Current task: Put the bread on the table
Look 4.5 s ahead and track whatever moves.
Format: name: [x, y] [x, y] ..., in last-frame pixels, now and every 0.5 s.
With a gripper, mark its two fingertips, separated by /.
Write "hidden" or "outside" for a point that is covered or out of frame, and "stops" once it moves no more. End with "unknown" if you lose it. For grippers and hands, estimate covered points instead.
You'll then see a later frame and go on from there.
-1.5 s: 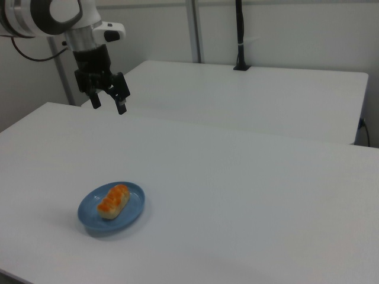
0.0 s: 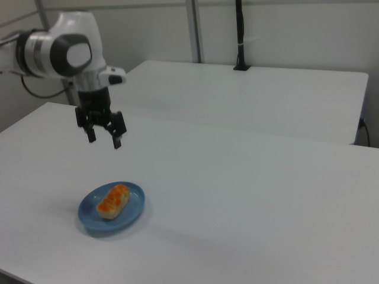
golden bread roll: [114, 202] [114, 202] [114, 202] [113, 202] [98, 189] [80, 177] [67, 184] [56, 189] stops
gripper: [118, 147]/[95, 141] [118, 178]/[97, 172] [123, 198]/[100, 194] [121, 208]/[106, 207] [115, 201]/[107, 200] [83, 182]/[76, 182] [59, 192]/[50, 192] [66, 174]/[45, 174] [96, 133]/[73, 133] [124, 116]/[98, 114]

